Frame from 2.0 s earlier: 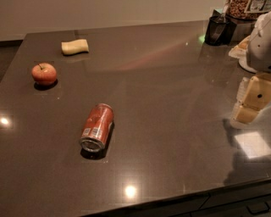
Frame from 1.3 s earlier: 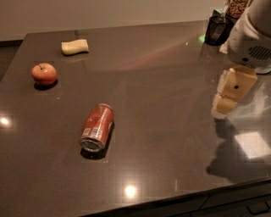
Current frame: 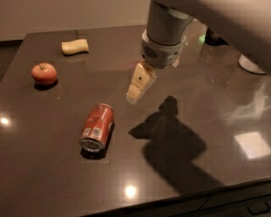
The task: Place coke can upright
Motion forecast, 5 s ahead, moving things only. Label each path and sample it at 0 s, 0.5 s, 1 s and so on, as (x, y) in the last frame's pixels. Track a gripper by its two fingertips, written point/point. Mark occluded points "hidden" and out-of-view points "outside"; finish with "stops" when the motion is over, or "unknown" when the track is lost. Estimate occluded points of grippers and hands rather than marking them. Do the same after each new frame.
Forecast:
red coke can: (97, 128) (97, 128) (97, 128) (97, 128) (97, 128) (97, 128) (97, 128) (97, 128) (97, 128) (97, 128) (92, 130)
robot gripper: (131, 102)/(175, 65) (113, 102)/(164, 68) (100, 101)/(156, 70) (93, 102)/(151, 72) (86, 101)/(147, 75) (75, 101)/(140, 81) (63, 102)/(133, 93) (63, 108)/(133, 104) (63, 114)/(133, 112) (64, 119)/(125, 116) (74, 123)/(110, 121)

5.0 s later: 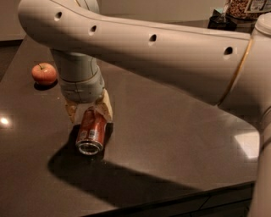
red coke can: (92, 130) (89, 126) (92, 112) (99, 105) (103, 102) (105, 102) (107, 101) (105, 99) (104, 97) (99, 95) (97, 94)
robot gripper: (74, 123)/(110, 121) (74, 119)/(105, 116) (75, 107)/(106, 100) (79, 100)/(109, 89) (80, 98)/(109, 85) (80, 98)/(106, 83) (80, 97)/(104, 81) (82, 95)/(104, 79) (83, 94)/(103, 78) (80, 91)/(100, 75) (79, 90)/(99, 74)

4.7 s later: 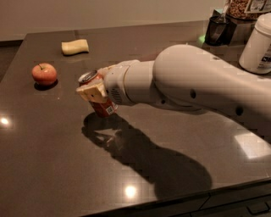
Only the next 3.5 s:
red coke can: (98, 94) (97, 95) (98, 96) (100, 98) (100, 99) (99, 99) (101, 99) (103, 99)
robot gripper: (78, 91)/(99, 74) (79, 90)/(99, 74) (81, 91)/(101, 76) (84, 92)/(103, 77) (84, 94)/(103, 78) (84, 95)/(102, 78) (79, 105)/(110, 74) (75, 114)/(117, 70)

